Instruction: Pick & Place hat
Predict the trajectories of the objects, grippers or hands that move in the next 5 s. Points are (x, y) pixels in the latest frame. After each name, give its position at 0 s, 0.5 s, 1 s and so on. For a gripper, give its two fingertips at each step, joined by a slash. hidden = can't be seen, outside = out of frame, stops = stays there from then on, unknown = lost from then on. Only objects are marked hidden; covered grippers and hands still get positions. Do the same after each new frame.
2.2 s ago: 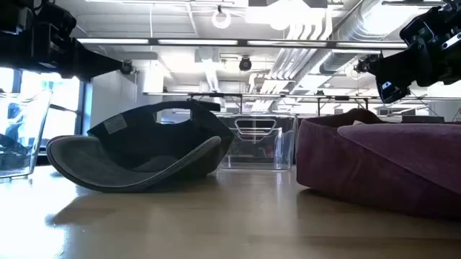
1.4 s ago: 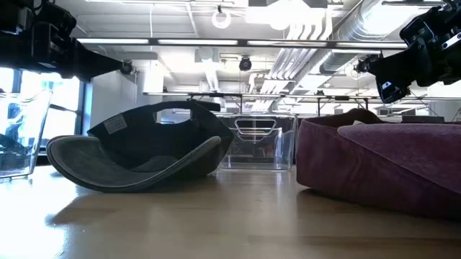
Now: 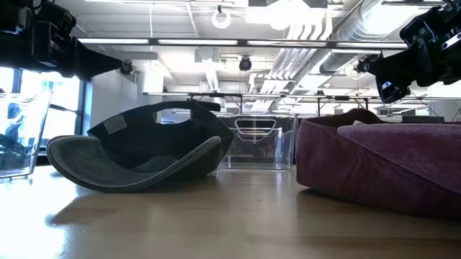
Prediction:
maroon baseball cap: (385, 164) (385, 164) (385, 164) (385, 164) (385, 164) (372, 137) (349, 93) (355, 82) (367, 132) (367, 150) (359, 150)
robot's right gripper: (368, 69)/(367, 70) (364, 8)/(363, 9) outside outside/(342, 22) (315, 112)/(360, 125) (313, 146)/(333, 151) outside outside (385, 56)/(366, 79) (422, 88)/(398, 108) (344, 94)/(343, 102)

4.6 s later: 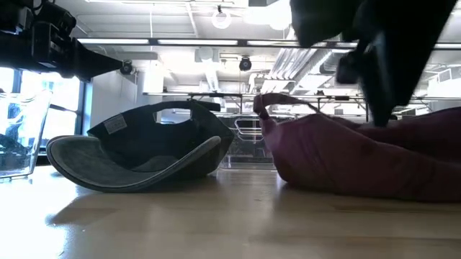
maroon baseball cap: (367, 152) (357, 150) (357, 150) (358, 144) (400, 122) (398, 140) (398, 140) (392, 141) (399, 148) (388, 134) (361, 126)
robot's right gripper: (395, 108)/(379, 125) (392, 64)/(391, 67) (368, 76)/(367, 87) (322, 82)/(320, 106) (455, 42)/(450, 46) outside (354, 24)/(356, 64) (289, 113)/(315, 130) (317, 125)/(340, 136) (295, 149)/(299, 151) (245, 68)/(248, 77)

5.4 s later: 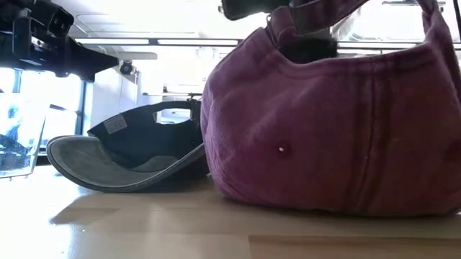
maroon baseball cap: (337, 122) (330, 135) (322, 148) (325, 155) (350, 158) (388, 160) (388, 160) (386, 161) (346, 146) (320, 143) (319, 154)
robot's right gripper: outside/(277, 33) outside/(329, 16) (304, 129)/(304, 129) (318, 142)/(320, 142) (321, 96)/(326, 104) (419, 139)/(419, 139) (420, 66)/(410, 94) (347, 162)/(370, 165) (300, 75)/(301, 76) (283, 84)/(293, 98) (375, 87)/(396, 105)

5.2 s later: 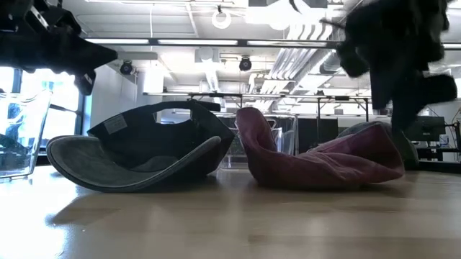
maroon baseball cap: (318, 158) (326, 157) (375, 142) (356, 147) (343, 153) (341, 157) (338, 158) (341, 154) (346, 157) (327, 158) (319, 160)
dark grey baseball cap: (142, 149) (142, 149) (142, 149) (142, 149) (142, 149) (138, 149) (128, 148) stops
robot's left gripper: (117, 57)/(117, 57) (118, 58)/(118, 58) (121, 60)/(121, 60) (181, 28)/(181, 28) (299, 74)/(299, 74) (260, 165)/(260, 165) (245, 143)/(245, 143) (253, 94)/(253, 94) (255, 137)/(255, 137) (241, 142)/(241, 142) (185, 112)/(185, 112)
robot's right gripper: (377, 115)/(394, 132) (358, 132)/(359, 133) (382, 103)/(384, 104) (358, 107)/(359, 108) (367, 117)/(368, 118) (382, 128)/(382, 129) (391, 138)/(392, 139) (411, 101)/(405, 119) (396, 67)/(372, 90) (395, 118)/(393, 120) (365, 138)/(337, 145)

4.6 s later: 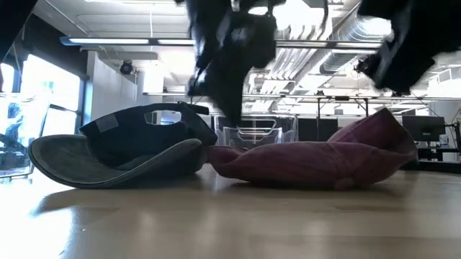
maroon baseball cap: (322, 158) (318, 161) (327, 151) (317, 86) (307, 85) (307, 82) (309, 79) (310, 77) (309, 70) (308, 35) hidden
robot's left gripper: (240, 122)/(240, 122) (186, 110)/(186, 110) (240, 96)/(240, 96) (283, 3)/(283, 1) (286, 17)/outside (277, 35)/(278, 29) (280, 22)/(280, 21) (274, 29)/(274, 29) (277, 22)/(277, 22) outside outside
robot's right gripper: (384, 82)/(378, 89) (377, 168)/(343, 166) (365, 163)/(362, 163) (347, 31)/(344, 34) (326, 28)/(326, 29) (314, 12)/(313, 13) (318, 6)/(314, 15) outside/(338, 1) outside/(362, 13) outside outside

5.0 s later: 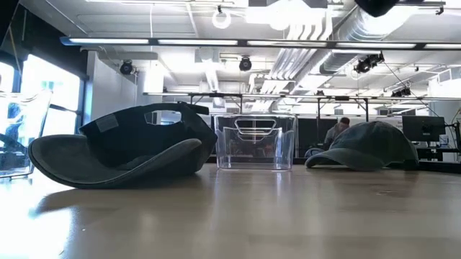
maroon baseball cap: hidden (306, 18) (306, 11) (328, 18) (321, 2) (301, 17) (282, 31) (265, 48) (257, 72) (255, 91) (258, 106)
robot's left gripper: outside outside outside outside outside outside outside (233, 36)/(233, 36) (229, 67)/(229, 67) (238, 64)/(237, 63) (240, 95)/(239, 95)
robot's right gripper: outside outside outside outside outside outside outside (269, 9)/(269, 9) (254, 56)/(254, 56) (258, 57)/(258, 57) (264, 75)/(264, 75)

